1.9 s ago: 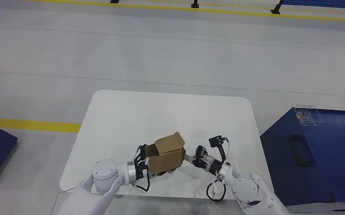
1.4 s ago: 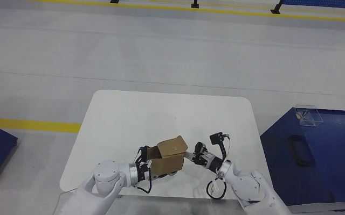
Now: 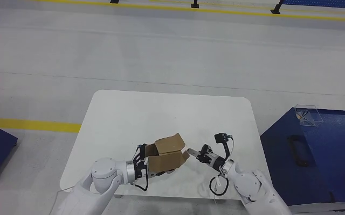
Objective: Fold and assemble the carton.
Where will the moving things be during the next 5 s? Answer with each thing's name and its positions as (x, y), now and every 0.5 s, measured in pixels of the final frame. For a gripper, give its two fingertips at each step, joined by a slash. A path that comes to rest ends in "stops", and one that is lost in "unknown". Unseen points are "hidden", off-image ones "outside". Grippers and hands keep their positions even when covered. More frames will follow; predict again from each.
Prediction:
robot's left gripper: (176, 162)/(176, 161) (177, 161)/(178, 161) (179, 162)/(179, 162) (179, 162)/(179, 161) (178, 161)/(178, 161) (179, 161)/(179, 161) (180, 160)/(180, 160) (192, 160)/(192, 160) (181, 159)/(180, 159) (175, 166)/(166, 158) (174, 172)/(163, 138)
robot's right gripper: (187, 150)/(202, 149) (181, 154)/(193, 153) (182, 151)/(192, 149) (178, 153)/(189, 151) (187, 146)/(197, 148) (183, 149)/(191, 150) (209, 129)/(209, 135) stops

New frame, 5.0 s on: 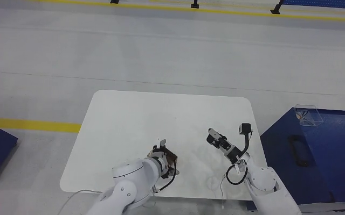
brown cardboard carton: (164, 160) (164, 160) (164, 160) (164, 159) (164, 159) (164, 159) (163, 158) (157, 154) stops
robot's left gripper: (174, 172)/(163, 138) (172, 173)/(164, 138) (143, 173)/(156, 145) (133, 178)/(155, 157) (139, 174)/(162, 156) (140, 174)/(164, 155) (139, 166)/(160, 145) (143, 175)/(157, 147) (151, 173)/(153, 145) (150, 170)/(142, 145) (151, 171)/(132, 153)
robot's right gripper: (209, 129)/(209, 135) (209, 129)/(209, 135) (181, 138)/(202, 137) (168, 150)/(193, 145) (165, 151)/(190, 148) (174, 150)/(199, 148) (175, 163)/(200, 159) (168, 146)/(192, 145) (170, 135)/(194, 134) (166, 137)/(193, 131) (159, 140)/(187, 133)

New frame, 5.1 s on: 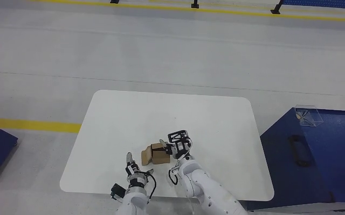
brown cardboard carton: (157, 154) (157, 155) (154, 154) (154, 154) (156, 151) (158, 151) (162, 152) (169, 156) stops
robot's left gripper: (148, 169)/(128, 152) (151, 166)/(128, 155) (143, 160)/(121, 152) (141, 158)/(120, 148) (139, 146)/(114, 142) (143, 148)/(121, 142) (146, 146)/(130, 134) (153, 162)/(138, 147) (152, 156)/(139, 140) (145, 162)/(148, 142) (154, 164)/(166, 149)
robot's right gripper: (159, 141)/(186, 133) (160, 144)/(187, 136) (158, 147)/(184, 138) (158, 146)/(185, 137) (159, 148)/(185, 138) (170, 140)/(197, 134) (176, 145)/(202, 139) (176, 145)/(202, 139) (178, 142)/(205, 139) stops

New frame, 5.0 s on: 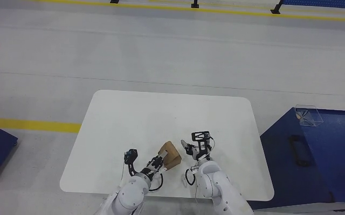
robot's left gripper: (154, 164)/(166, 149) (159, 161)/(168, 151) (160, 161)/(167, 152) (160, 162)/(168, 153) (159, 163)/(168, 153) (159, 163)/(168, 153) (160, 162)/(168, 153) (160, 162)/(168, 153) (160, 161)/(168, 152) (153, 156)/(172, 151) (151, 146)/(175, 168)
robot's right gripper: (180, 141)/(207, 138) (177, 144)/(204, 139) (172, 147)/(198, 140) (172, 146)/(198, 140) (173, 145)/(199, 140) (175, 144)/(201, 139) (173, 146)/(199, 140) (171, 150)/(196, 142) (173, 145)/(199, 140) (181, 141)/(205, 140) (168, 142)/(192, 135)

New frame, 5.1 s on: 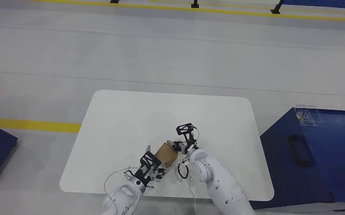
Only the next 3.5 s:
brown cardboard carton: (166, 155) (167, 155) (171, 155) (167, 162) (164, 163) (162, 163) (160, 163) (160, 161)
robot's left gripper: (150, 146)/(173, 167) (155, 147)/(175, 166) (162, 149)/(174, 158) (151, 162)/(166, 157) (148, 150)/(175, 162) (166, 155)/(166, 155) (164, 156)/(164, 156) (164, 150)/(165, 151)
robot's right gripper: (166, 142)/(191, 135) (176, 141)/(201, 136) (190, 136)/(214, 136) stops

